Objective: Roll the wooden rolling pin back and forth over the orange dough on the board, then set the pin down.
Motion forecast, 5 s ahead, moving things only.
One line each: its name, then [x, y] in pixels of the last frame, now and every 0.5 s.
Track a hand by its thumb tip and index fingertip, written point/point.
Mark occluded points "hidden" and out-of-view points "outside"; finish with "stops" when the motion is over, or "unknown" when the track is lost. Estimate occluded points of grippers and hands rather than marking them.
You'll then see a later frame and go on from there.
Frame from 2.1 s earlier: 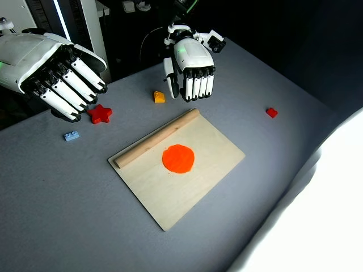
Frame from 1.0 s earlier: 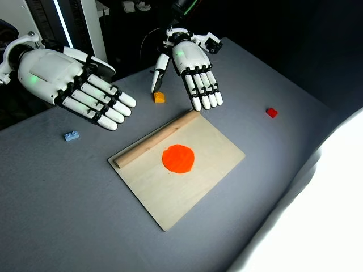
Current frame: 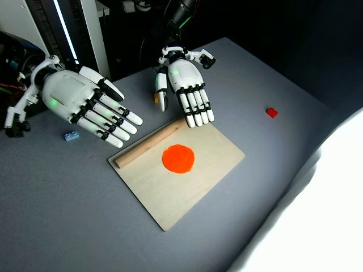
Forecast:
left robot hand: [123, 99]/[141, 122] [135, 107]/[155, 129] [140, 110]/[160, 132] [145, 114]/[165, 136] [149, 117]/[169, 139] [148, 121]/[168, 142] [147, 125]/[167, 146] [148, 127]/[168, 149] [150, 130]/[169, 152] [151, 133]/[170, 156] [152, 136]/[172, 159]
right robot hand: [164, 110]/[192, 126] [165, 113]/[192, 129] [163, 114]/[192, 129] [160, 114]/[192, 130] [158, 115]/[192, 131] [157, 116]/[191, 132] [157, 117]/[190, 133] [157, 118]/[191, 134] [158, 119]/[191, 134] [158, 120]/[192, 135] [162, 122]/[196, 136]

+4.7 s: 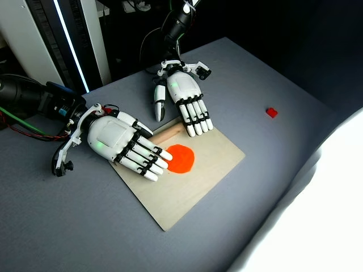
wooden rolling pin: [158, 141] [162, 144] [162, 144] [162, 144] [162, 144] [163, 145] [165, 146] [166, 148] [168, 149] [171, 151] [172, 153]
left robot hand: [151, 135]/[171, 158] [153, 137]/[172, 160] [153, 136]/[174, 159] [154, 138]/[174, 161] [155, 138]/[175, 162] [155, 138]/[175, 162] [156, 140]/[177, 162] [158, 142]/[178, 166] [161, 145]/[181, 169] [164, 147]/[184, 173] [164, 150]/[184, 176]
right robot hand: [159, 121]/[192, 135] [164, 124]/[199, 137] [164, 123]/[198, 137] [163, 123]/[197, 137] [164, 124]/[198, 137] [166, 126]/[201, 140] [169, 129]/[204, 143] [173, 132]/[208, 144] [175, 134]/[211, 146] [176, 135]/[212, 148] [178, 138]/[214, 151]

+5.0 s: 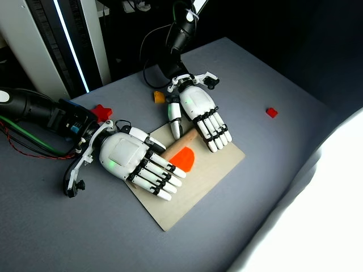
wooden rolling pin: [172, 153] [175, 155] [177, 157] [180, 160] [182, 163] [184, 165] [185, 167] [186, 171] stops
wooden board: [177, 164] [177, 164] [177, 164] [177, 164] [177, 164] [177, 165] [178, 166] [178, 169] stops
left robot hand: [164, 150]/[184, 176] [167, 152]/[187, 179] [169, 155]/[189, 183] [171, 159]/[190, 187] [173, 162]/[192, 192] [175, 165]/[194, 196] [176, 168]/[195, 199] [177, 171]/[195, 203] [177, 173]/[195, 206] stops
right robot hand: [178, 138]/[214, 151] [180, 140]/[217, 153] [182, 142]/[220, 154] [186, 144]/[224, 155] [190, 146]/[228, 157] [192, 149]/[230, 159] [193, 151]/[231, 161] [194, 154]/[233, 165] [195, 156]/[234, 167] stops

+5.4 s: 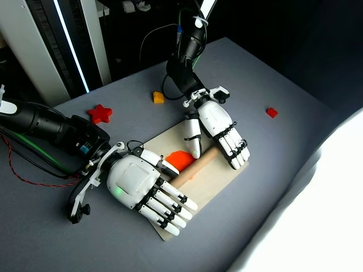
wooden rolling pin: [188, 174] [190, 176] [191, 179] [192, 181] [193, 183] [193, 183] [193, 183] [191, 183] [189, 182] [186, 182] [183, 181]
left robot hand: [178, 175]/[196, 208] [180, 178]/[198, 213] [180, 180]/[199, 216] [180, 182]/[199, 218] [180, 184]/[199, 219] [179, 184]/[198, 218] [176, 181]/[197, 216] [174, 179]/[194, 214] [171, 178]/[191, 212] [167, 176]/[188, 209] [163, 172]/[184, 204]
right robot hand: [197, 158]/[237, 168] [199, 159]/[239, 170] [201, 161]/[241, 172] [202, 163]/[242, 174] [202, 166]/[243, 177] [202, 166]/[243, 178] [202, 165]/[242, 178] [201, 164]/[239, 178] [196, 161]/[233, 177] [191, 158]/[228, 176] [184, 154]/[220, 174]

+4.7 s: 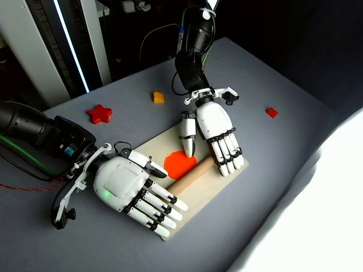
wooden rolling pin: [185, 182] [181, 181] [178, 179] [176, 178] [175, 177] [172, 174] [169, 171] [164, 168] [157, 163] [154, 159] [154, 159]
left robot hand: [166, 175]/[187, 209] [162, 170]/[183, 202] [160, 164]/[181, 196] [161, 161]/[182, 194] [160, 160]/[180, 194] [154, 157]/[174, 191] [151, 155]/[171, 188] [148, 153]/[168, 186] [142, 146]/[161, 179] [137, 140]/[156, 173] [136, 140]/[155, 173]
right robot hand: [189, 156]/[225, 175] [182, 152]/[217, 173] [178, 148]/[212, 171] [173, 142]/[206, 164] [169, 137]/[202, 159] [166, 133]/[198, 156] [163, 130]/[193, 153] [159, 126]/[188, 150] [152, 122]/[180, 148] [148, 120]/[175, 147] [150, 122]/[177, 149]

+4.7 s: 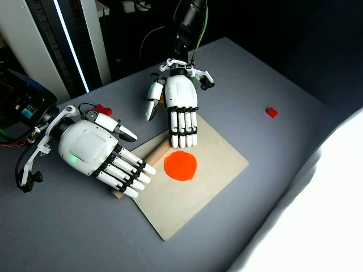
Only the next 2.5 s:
left robot hand: [136, 139]/[155, 172] [136, 140]/[155, 173] [136, 141]/[154, 174] [139, 139]/[159, 173] [143, 136]/[165, 172] [146, 134]/[170, 171]
right robot hand: [148, 120]/[175, 147] [151, 123]/[178, 150] [155, 127]/[182, 154] [159, 126]/[188, 154] [164, 124]/[194, 154] [167, 122]/[199, 153]

